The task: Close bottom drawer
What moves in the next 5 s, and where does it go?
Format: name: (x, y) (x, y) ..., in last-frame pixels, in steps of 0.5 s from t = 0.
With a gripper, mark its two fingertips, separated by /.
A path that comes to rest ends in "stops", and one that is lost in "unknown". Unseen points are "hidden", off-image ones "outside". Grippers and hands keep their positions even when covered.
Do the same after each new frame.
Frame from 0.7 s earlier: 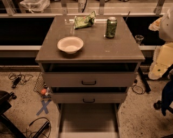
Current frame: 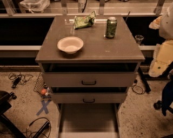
robot gripper with yellow padded fingers: (150, 26)/(152, 75) (153, 42)/(157, 92) (155, 70)/(155, 118) (156, 96)/(152, 137) (154, 106)/(152, 137) (151, 112)/(150, 137) (149, 130)/(149, 137) outside outside outside outside

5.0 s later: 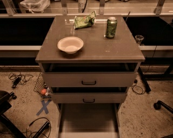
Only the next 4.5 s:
grey drawer with black handle: (89, 121) (89, 121) (89, 121) (89, 121) (89, 120) (89, 119) (88, 118) (88, 116) (88, 115) (88, 112)
robot gripper with yellow padded fingers: outside outside outside outside (102, 137)/(102, 137) (100, 135)/(100, 136) (98, 133)/(98, 135) (96, 129)/(96, 131) (96, 125)/(96, 126) (95, 121)/(96, 123)

